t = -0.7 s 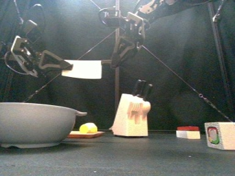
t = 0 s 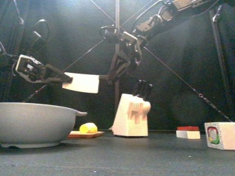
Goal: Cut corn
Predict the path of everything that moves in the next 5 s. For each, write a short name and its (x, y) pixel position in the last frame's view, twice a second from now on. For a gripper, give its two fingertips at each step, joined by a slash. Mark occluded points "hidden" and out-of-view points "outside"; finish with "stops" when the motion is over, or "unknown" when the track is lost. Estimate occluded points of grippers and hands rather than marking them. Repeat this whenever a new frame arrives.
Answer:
white cleaver with black handle: (84, 82) (85, 93) (86, 103) (86, 111) (87, 114) (87, 116) (86, 118) (85, 119) (85, 120) stops
left gripper: (72, 80)/(71, 78) (74, 91)/(73, 90) (76, 103)/(75, 101) (77, 111)/(76, 110) (77, 114)/(76, 113) (77, 116)/(76, 115) (76, 118)/(75, 117) (75, 120)/(74, 119) (74, 122)/(73, 120) (73, 123)/(72, 121) (73, 123)/(72, 122)
right gripper: (110, 83)/(111, 80) (110, 93)/(112, 90) (111, 102)/(112, 99) (111, 109)/(112, 106) (112, 112)/(113, 109) (112, 114)/(113, 111) (111, 116)/(112, 113) (109, 117)/(110, 114) (109, 117)/(110, 114) stops

